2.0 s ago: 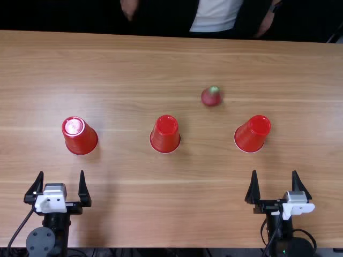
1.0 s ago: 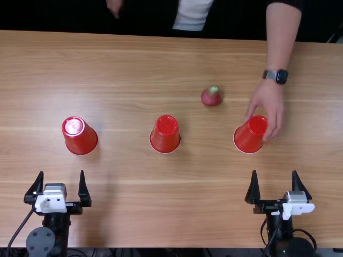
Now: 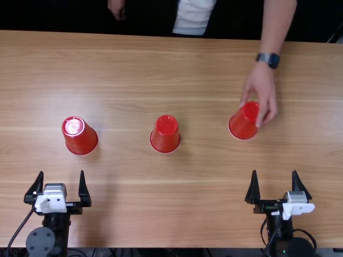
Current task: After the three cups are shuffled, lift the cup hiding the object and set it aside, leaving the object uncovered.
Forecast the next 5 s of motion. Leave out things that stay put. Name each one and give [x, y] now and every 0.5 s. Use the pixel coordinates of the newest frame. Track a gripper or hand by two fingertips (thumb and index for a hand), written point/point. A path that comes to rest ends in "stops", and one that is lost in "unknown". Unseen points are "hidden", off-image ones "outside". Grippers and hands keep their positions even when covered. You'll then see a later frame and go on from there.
red plastic cup: [245, 120] [247, 126] [249, 132] [249, 136] [202, 123] [163, 132] [164, 138] [166, 143] [204, 147] [242, 148] [243, 145]
red plastic cup: [165, 134] [165, 135] [165, 136] [169, 138] [214, 153] [246, 141] [243, 137] [241, 133] [200, 131] [161, 132] [161, 136]
hand on the left: [118, 19]/[123, 18] [135, 49]/[139, 54] [152, 78]/[155, 89] [171, 108]/[172, 124] [215, 123]/[221, 140] [247, 108]/[255, 126] [232, 102]/[241, 115] [185, 114]/[189, 131] [206, 118]/[212, 136] [227, 108]/[235, 123] [178, 77]/[183, 85]
hand on the right: [241, 105]/[258, 127] [242, 105]/[256, 126] [244, 104]/[255, 125] [243, 103]/[250, 123] [201, 89]/[199, 108] [165, 94]/[160, 113] [176, 95]/[175, 112] [219, 100]/[227, 121] [199, 97]/[200, 120] [170, 84]/[163, 105] [189, 59]/[186, 71]

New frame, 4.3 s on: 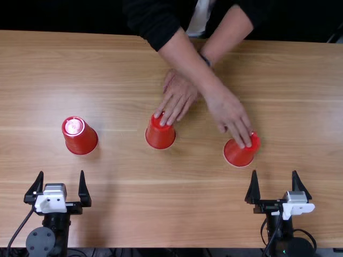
red plastic cup: [241, 149] [243, 146] [244, 143] [246, 140] stops
red plastic cup: [161, 131] [161, 135] [162, 139] [162, 142] stops
hand on the left: [244, 119]/[252, 135] [194, 87]/[201, 98] [145, 56]/[149, 60] [99, 27]/[102, 25] [108, 27]/[110, 25] [116, 28]/[119, 25] [122, 28]/[125, 25] [122, 30]/[125, 27] [124, 33]/[127, 30] [126, 34]/[129, 30] [127, 34]/[130, 30]
hand on the right: [164, 92]/[155, 117] [183, 67]/[179, 82] [202, 42]/[202, 48] [220, 19]/[224, 16] [227, 21]/[231, 21] [235, 23]/[239, 25] [240, 25]/[244, 28] [238, 25]/[243, 28] [239, 26]/[243, 29] stops
robot's left gripper: [45, 172]/[83, 171] [45, 172]/[83, 171] [45, 172]/[83, 171] [45, 171]/[83, 171] [26, 162]/[71, 163] [16, 157]/[65, 161] [7, 165]/[56, 162] [16, 168]/[62, 165] [21, 170]/[65, 166] [26, 169]/[69, 166] [31, 168]/[74, 166]
robot's right gripper: [255, 170]/[293, 170] [255, 170]/[293, 170] [255, 170]/[293, 170] [255, 170]/[293, 170] [271, 170]/[315, 170] [279, 161]/[325, 161] [272, 157]/[316, 156] [265, 165]/[306, 164] [262, 160]/[302, 159] [254, 138]/[290, 137] [248, 130]/[282, 129]

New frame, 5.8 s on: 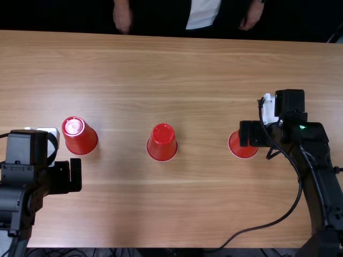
red plastic cup: [246, 140] [246, 140] [246, 140] [252, 141] [265, 143] [279, 144] [284, 155] [282, 173] [278, 177] stops
robot's left gripper: [32, 169]/[75, 167] [32, 169]/[75, 167] [32, 169]/[75, 167] [33, 171]/[75, 169] [35, 176]/[76, 174] [35, 176]/[76, 174] [35, 176]/[76, 174] [35, 176]/[76, 174] [35, 176]/[76, 174] [34, 177]/[76, 174] [31, 178]/[74, 176]
robot's right gripper: [240, 131]/[272, 130] [236, 127]/[267, 126] [236, 129]/[261, 128] [238, 129]/[256, 128] [249, 114]/[269, 113] [279, 121]/[300, 123] [275, 147]/[294, 150] [274, 161]/[293, 165] [270, 163]/[297, 168] [281, 142]/[317, 148] [244, 150]/[281, 147]

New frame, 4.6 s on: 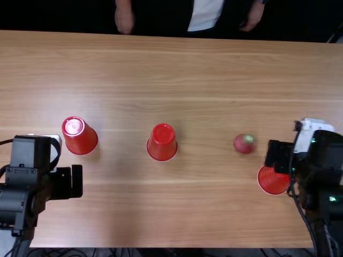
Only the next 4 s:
robot's left gripper: [34, 177]/[76, 175] [30, 179]/[73, 177] [29, 193]/[72, 190] [31, 204]/[73, 201] [41, 196]/[79, 193] [40, 181]/[78, 178] [44, 171]/[81, 169] stops
robot's right gripper: [270, 140]/[306, 143] [244, 156]/[281, 154] [252, 171]/[291, 169] [261, 197]/[301, 197] [258, 186]/[297, 187] [265, 174]/[306, 175] [259, 170]/[298, 170] [254, 170]/[291, 171] [254, 170]/[291, 171]

